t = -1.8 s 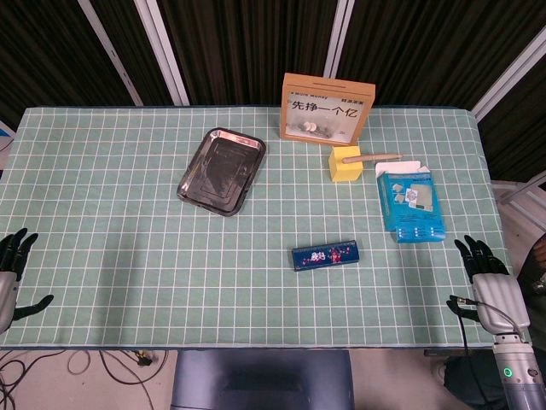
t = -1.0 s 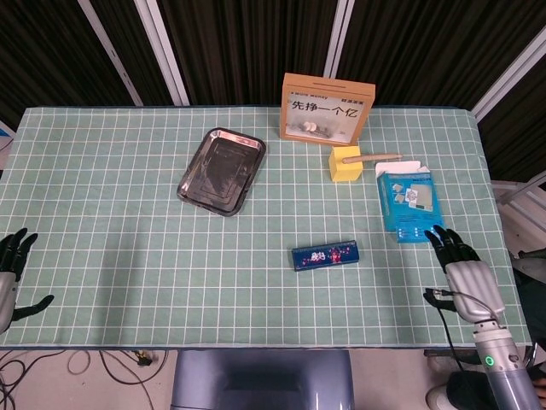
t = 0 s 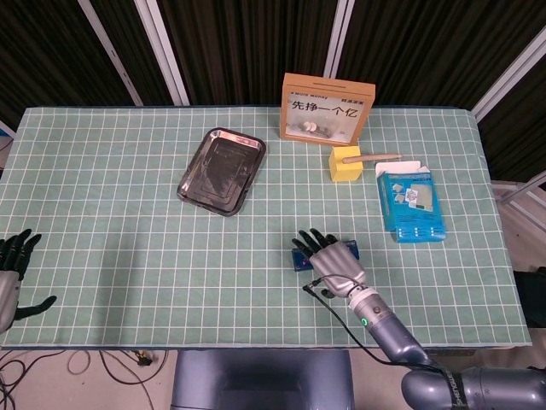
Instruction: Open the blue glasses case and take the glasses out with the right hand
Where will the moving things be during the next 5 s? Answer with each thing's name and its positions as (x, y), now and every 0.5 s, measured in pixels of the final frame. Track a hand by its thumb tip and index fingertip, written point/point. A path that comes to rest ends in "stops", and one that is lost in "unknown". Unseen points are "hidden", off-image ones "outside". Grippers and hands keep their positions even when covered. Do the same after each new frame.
blue glasses case: (325, 255) (325, 255) (325, 255) (325, 255) (325, 255) (325, 255) (326, 253) (326, 251) (325, 248) (324, 243) (322, 239)
right robot hand: (322, 292)/(293, 240) (316, 284)/(291, 238) (311, 276)/(291, 239) (311, 273)/(294, 242) (312, 271)/(295, 243) (312, 269)/(296, 242) (311, 267)/(296, 241) (308, 262)/(298, 238) (307, 248)/(301, 221) (312, 240)/(301, 201) (320, 252)/(302, 206)

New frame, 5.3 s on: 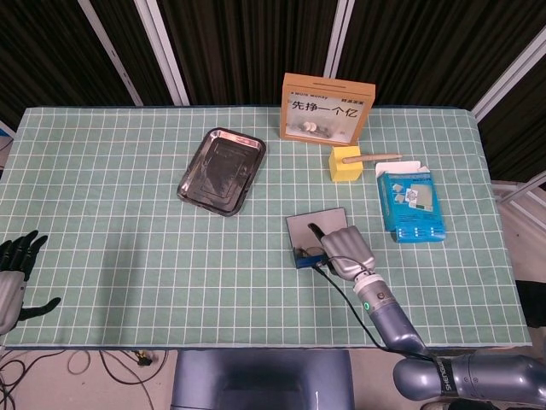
blue glasses case: (322, 238) (322, 238) (322, 238) (319, 242) (322, 248) (331, 253) (342, 263) (342, 263) (342, 263) (341, 266) (337, 272)
thin-framed glasses: (324, 251) (324, 251) (324, 251) (326, 255) (335, 253) (346, 250) (351, 252) (351, 252) (351, 252) (348, 253) (342, 256)
right robot hand: (326, 262)/(309, 225) (311, 270)/(296, 243) (311, 275)/(298, 249) (313, 286)/(300, 261) (332, 291)/(322, 271) (355, 288)/(349, 269) (365, 280)/(367, 261) (358, 275)/(352, 243) (365, 257)/(361, 215) (360, 261)/(359, 225) (346, 266)/(342, 234)

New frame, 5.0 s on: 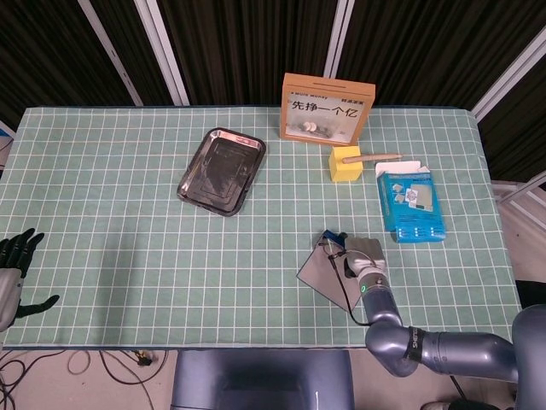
blue glasses case: (337, 272) (332, 281) (330, 286) (332, 290) stops
thin-framed glasses: (342, 256) (333, 266) (327, 272) stops
right robot hand: (346, 266)/(342, 234) (328, 275)/(322, 244) (321, 284)/(312, 252) (325, 278)/(322, 253) (331, 272)/(329, 251) (332, 272)/(331, 253) stops

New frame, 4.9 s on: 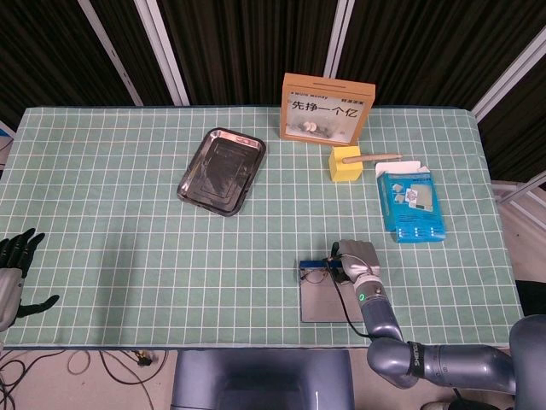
blue glasses case: (333, 291) (331, 289) (326, 282) (317, 270) (313, 261) (313, 257) (312, 253) (314, 252) (314, 250) (313, 243) (320, 227)
thin-framed glasses: (328, 276) (327, 274) (321, 267) (312, 255) (308, 246) (308, 243) (308, 243) (317, 264) (327, 291) stops
right robot hand: (334, 272)/(334, 255) (331, 269)/(330, 254) (326, 262)/(324, 248) (319, 251)/(316, 237) (316, 244)/(312, 230) (315, 242)/(312, 227) (315, 238)/(312, 223) (316, 237)/(314, 222) (316, 235)/(314, 220) (314, 229)/(313, 214) (321, 212)/(321, 198)

